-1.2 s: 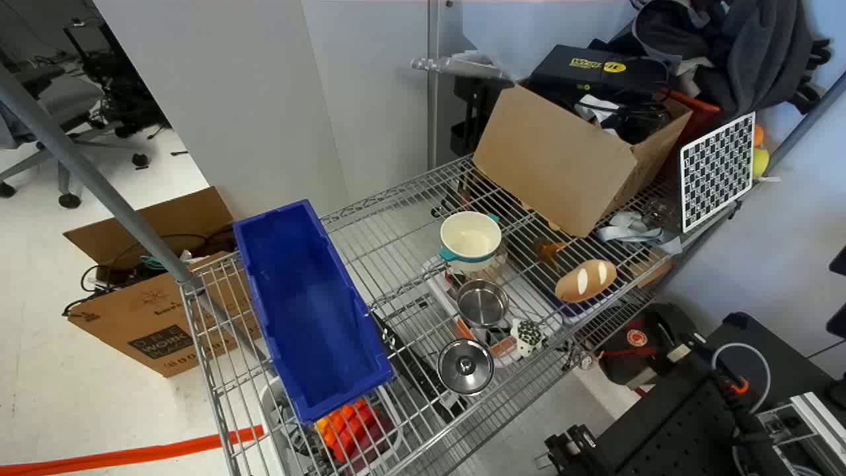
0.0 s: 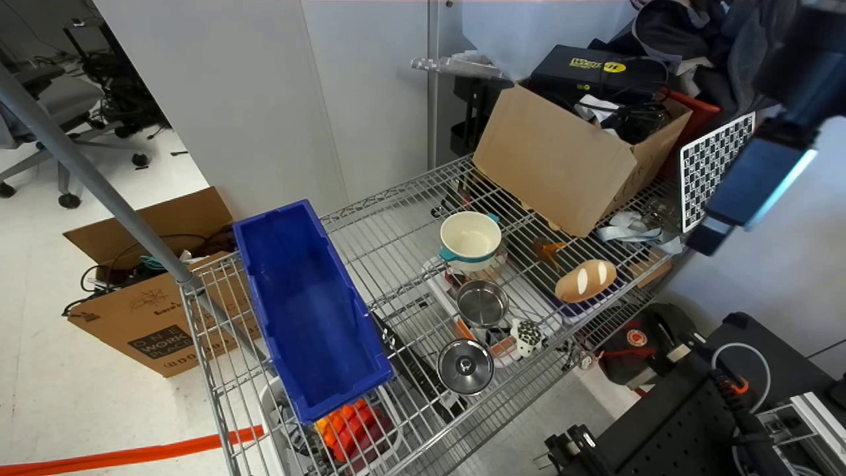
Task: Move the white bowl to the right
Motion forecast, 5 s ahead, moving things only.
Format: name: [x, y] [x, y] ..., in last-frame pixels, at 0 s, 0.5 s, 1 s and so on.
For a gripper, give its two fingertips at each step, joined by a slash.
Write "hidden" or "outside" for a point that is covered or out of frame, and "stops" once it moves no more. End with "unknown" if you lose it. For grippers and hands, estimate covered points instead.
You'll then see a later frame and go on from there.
white and teal bowl: [469, 241] [469, 241] [469, 241] [469, 241] [469, 241] [469, 241] [469, 241] [464, 234] [456, 213] [462, 174] [481, 179]
gripper: [727, 206]/[699, 244] [573, 185]/[537, 212] [525, 208]/[500, 237] [502, 215]/[488, 247] [486, 214]/[479, 247] [481, 190]/[472, 223] [491, 202]/[478, 228] [488, 218]/[482, 227] [469, 188]/[463, 193] [485, 147]/[477, 150] [516, 174]/[507, 176]

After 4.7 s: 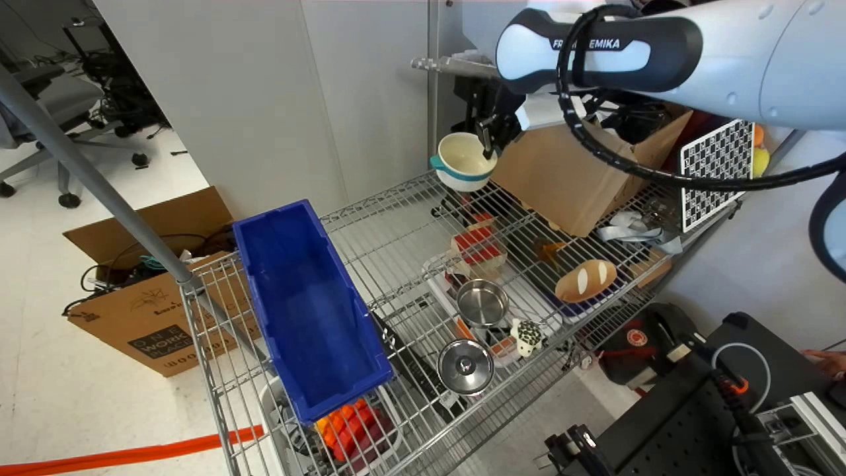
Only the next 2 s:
white and teal bowl: [464, 161] [489, 187] [504, 198] stops
gripper: [497, 155]/[489, 157] [523, 181]/[514, 183] [540, 191]/[530, 193] [547, 188]/[518, 193] [544, 165]/[507, 174]

